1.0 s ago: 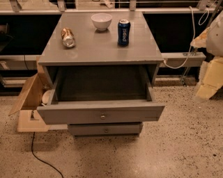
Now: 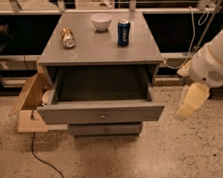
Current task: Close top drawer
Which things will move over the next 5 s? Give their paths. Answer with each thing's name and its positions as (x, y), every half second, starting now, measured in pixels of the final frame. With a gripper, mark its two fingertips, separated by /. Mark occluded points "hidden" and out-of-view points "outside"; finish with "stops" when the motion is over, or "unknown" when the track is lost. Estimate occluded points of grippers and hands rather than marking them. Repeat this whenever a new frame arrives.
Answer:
gray top drawer: (101, 94) (101, 94) (101, 94) (101, 94) (101, 94) (101, 94) (101, 92) (101, 90) (101, 88) (101, 87) (101, 83)
robot gripper with yellow fingers: (179, 118)/(178, 72) (158, 136)/(162, 100) (142, 143)/(148, 120) (141, 136)/(146, 120) (139, 129)/(145, 120) (138, 124)/(143, 117) (137, 119)/(142, 113) (136, 115)/(141, 109) (134, 111)/(139, 106) (131, 107)/(136, 103) (127, 103)/(132, 98)

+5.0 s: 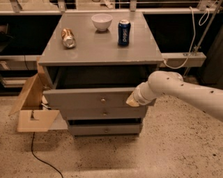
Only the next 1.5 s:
gray top drawer: (101, 83) (101, 81) (101, 78) (101, 77)
robot gripper with yellow fingers: (127, 103)/(132, 98) (126, 98)/(131, 95) (126, 96)/(131, 92) (127, 93)/(132, 89)

